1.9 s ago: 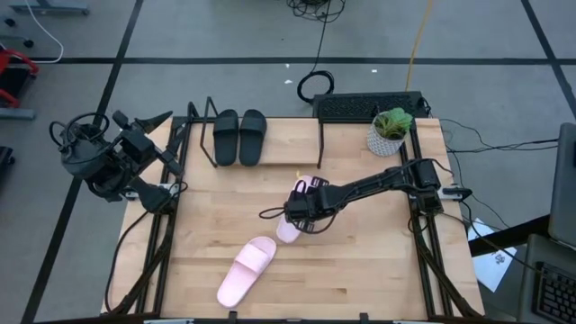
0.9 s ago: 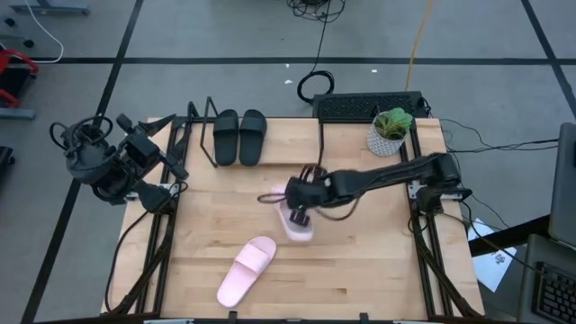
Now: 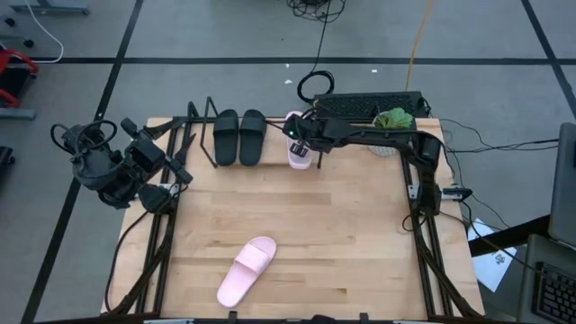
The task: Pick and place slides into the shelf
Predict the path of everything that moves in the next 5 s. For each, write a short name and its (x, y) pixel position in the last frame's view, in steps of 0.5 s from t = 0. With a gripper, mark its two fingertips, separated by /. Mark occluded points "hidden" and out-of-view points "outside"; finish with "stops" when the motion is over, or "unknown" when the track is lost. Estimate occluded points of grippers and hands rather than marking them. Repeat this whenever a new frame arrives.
robot's right gripper: (303, 125)/(303, 125) (306, 124)/(306, 124) (309, 128)/(309, 128) (309, 125)/(309, 125) (307, 128)/(307, 126) (306, 130)/(309, 124) (306, 132)/(309, 122) (303, 136)/(306, 124) (295, 137)/(298, 124) (287, 146)/(289, 133) (293, 145)/(292, 132)

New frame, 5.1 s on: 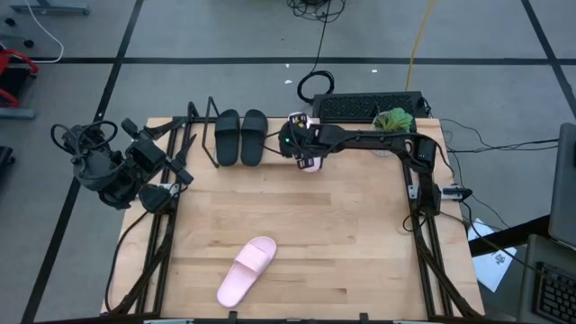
robot's right gripper: (295, 145)/(293, 132) (298, 140)/(293, 128) (298, 137)/(292, 127) (294, 134)/(292, 131) (294, 129)/(293, 129) (295, 127)/(295, 127) (299, 129)/(298, 129) stops

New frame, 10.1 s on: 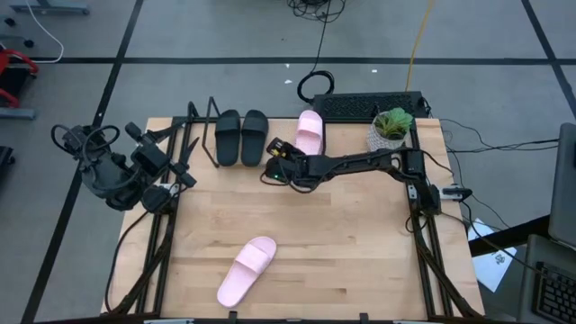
robot's left gripper: (184, 123)/(199, 137) (184, 123)/(199, 137) (197, 134)/(209, 150) (216, 156)/(224, 174) (245, 154)/(253, 170) (300, 152)/(307, 164) (291, 152)/(299, 161) (285, 154)/(295, 161) (287, 154)/(296, 160) (290, 157)/(300, 162) (293, 156)/(303, 161)
robot's right gripper: (287, 145)/(284, 143) (280, 165)/(277, 162) (301, 161)/(300, 158) (335, 123)/(340, 119) (351, 107)/(358, 102) (348, 109)/(353, 104) (356, 105)/(362, 100) stops

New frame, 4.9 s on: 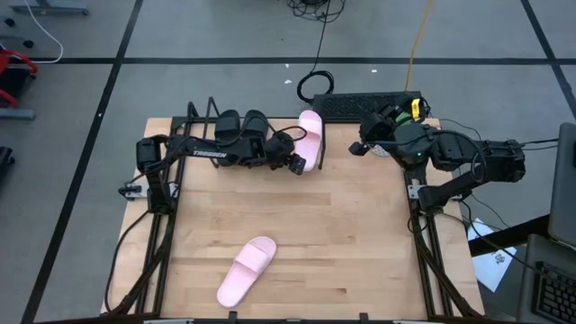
robot's left gripper: (292, 156)/(301, 160) (296, 160)/(306, 165) (301, 160)/(310, 164) (298, 161)/(307, 165) (297, 157)/(306, 162) (281, 152)/(290, 158) (238, 224)/(243, 236) (236, 263)/(241, 276) (240, 258)/(243, 273) (244, 255)/(244, 270) (247, 257)/(245, 272)

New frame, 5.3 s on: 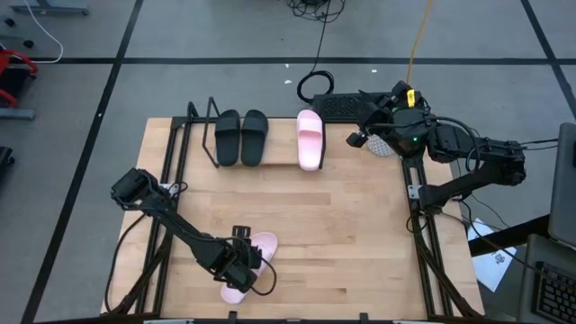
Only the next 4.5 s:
pink slide sandal: (249, 267) (264, 213) (278, 159) (287, 126) (285, 127) (284, 129) (284, 133) (284, 135) stops
robot's left gripper: (252, 250)/(251, 263) (252, 241)/(252, 241) (270, 135)/(270, 135) (282, 112)/(282, 112) (282, 116)/(282, 116) (280, 115)/(280, 115) (280, 120)/(280, 120) (282, 121)/(282, 121) (281, 122)/(281, 122) (284, 128)/(284, 128)

